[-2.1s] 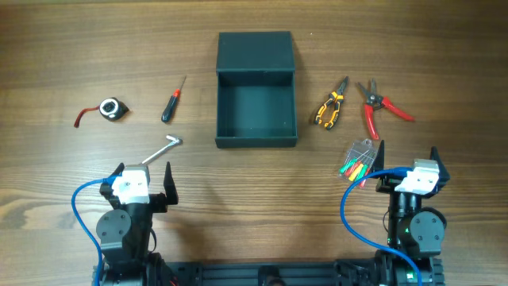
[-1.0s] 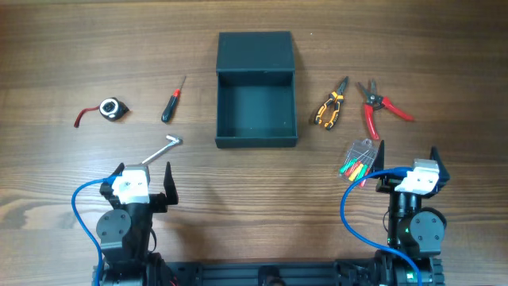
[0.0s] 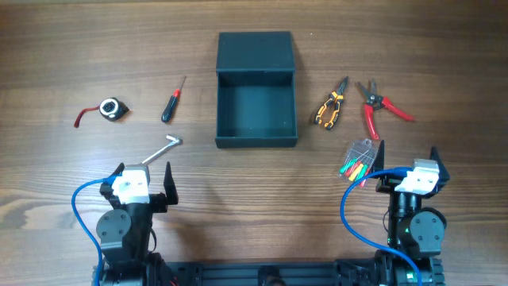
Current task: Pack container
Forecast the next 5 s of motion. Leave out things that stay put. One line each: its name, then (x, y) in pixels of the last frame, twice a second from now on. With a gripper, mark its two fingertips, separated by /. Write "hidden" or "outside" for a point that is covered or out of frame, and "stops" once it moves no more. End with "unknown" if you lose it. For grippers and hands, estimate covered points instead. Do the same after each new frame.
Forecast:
robot's left gripper: (124, 165)/(168, 164) (124, 165)/(168, 164) (124, 165)/(168, 164) (124, 165)/(168, 164) (127, 163)/(170, 162) (136, 162)/(173, 156) (152, 129)/(187, 125) (150, 131)/(186, 126) (146, 131)/(182, 126) stops
robot's right gripper: (383, 142)/(429, 147) (383, 142)/(430, 147) (375, 142)/(415, 146) (372, 142)/(410, 147) (355, 150)/(388, 155) (351, 137)/(384, 145) (367, 128)/(408, 143) (361, 133)/(400, 150) (353, 128)/(390, 142) (350, 139)/(386, 153) (348, 147)/(383, 160)

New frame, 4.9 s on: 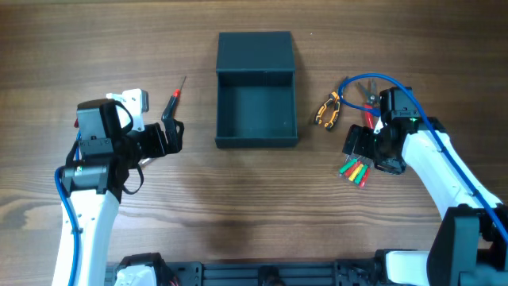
clear pack of colorful screwdrivers: (359, 163) (359, 163) (359, 163) (359, 163) (358, 164) (357, 164) (360, 166) (364, 169) (368, 172) (368, 165) (368, 157)
robot's right gripper: (348, 148)/(383, 161) (348, 146)/(383, 159) (347, 150)/(381, 162) (346, 154)/(379, 167) (346, 155)/(378, 167) (344, 154)/(371, 164) (343, 159)/(372, 170) (351, 165)/(379, 178) stops

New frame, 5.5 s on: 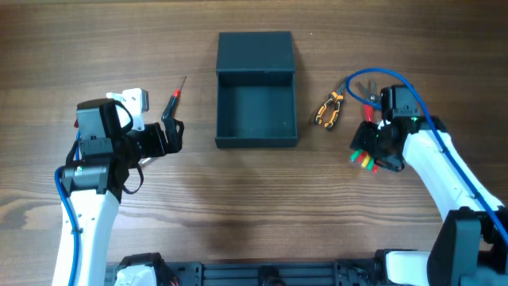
clear pack of colorful screwdrivers: (368, 149) (358, 101) (291, 75) hidden (254, 118) (254, 120) (254, 123) stops
robot's right gripper: (358, 143)/(381, 155) (349, 84)/(377, 85) (276, 102)/(292, 74) (249, 115)/(259, 89) (251, 132)/(260, 109) (251, 133)/(260, 108) (249, 135)/(262, 105) (240, 103)/(263, 73) (343, 41)/(383, 59) (328, 85)/(363, 100) (325, 87)/(357, 105)

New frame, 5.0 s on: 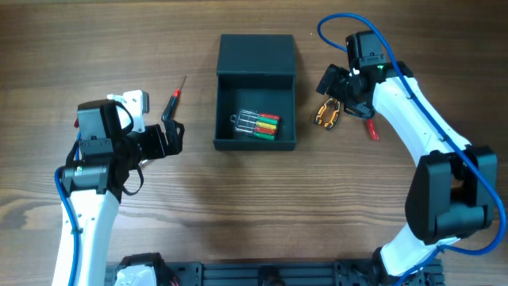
robot's right gripper: (325, 87)/(357, 105) (322, 99)/(351, 115) (323, 95)/(351, 109) (325, 80)/(356, 93) (323, 91)/(353, 104) (322, 96)/(351, 108) (322, 95)/(351, 107) (322, 96)/(351, 108) (325, 103)/(349, 113) (328, 104)/(345, 110) (329, 103)/(343, 109)

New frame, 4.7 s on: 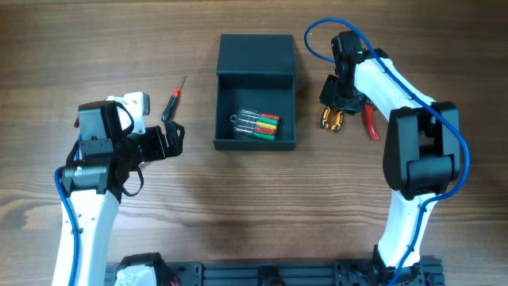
orange and black pliers: (335, 107) (334, 107) (334, 107) (338, 96) (331, 87) (285, 89) (259, 109) (262, 110) stops
robot's right gripper: (329, 104)/(343, 109) (329, 103)/(342, 109) (329, 103)/(342, 108) (329, 102)/(342, 107) (338, 71)/(353, 74) (265, 97)/(273, 81) (247, 120)/(249, 105) (252, 124)/(255, 110) (254, 113)/(260, 100) (254, 115)/(259, 103) (250, 123)/(262, 98)

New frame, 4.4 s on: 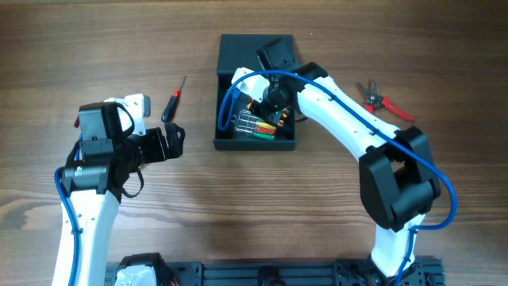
robot's right gripper: (254, 113)/(259, 101) (250, 122)/(262, 98) (252, 128)/(265, 101) (306, 70)/(346, 46) (372, 97)/(412, 94) (355, 125)/(389, 122) (353, 130)/(384, 130) (364, 93)/(398, 92) (356, 112)/(387, 112) (355, 114)/(385, 113) (355, 117)/(385, 116)

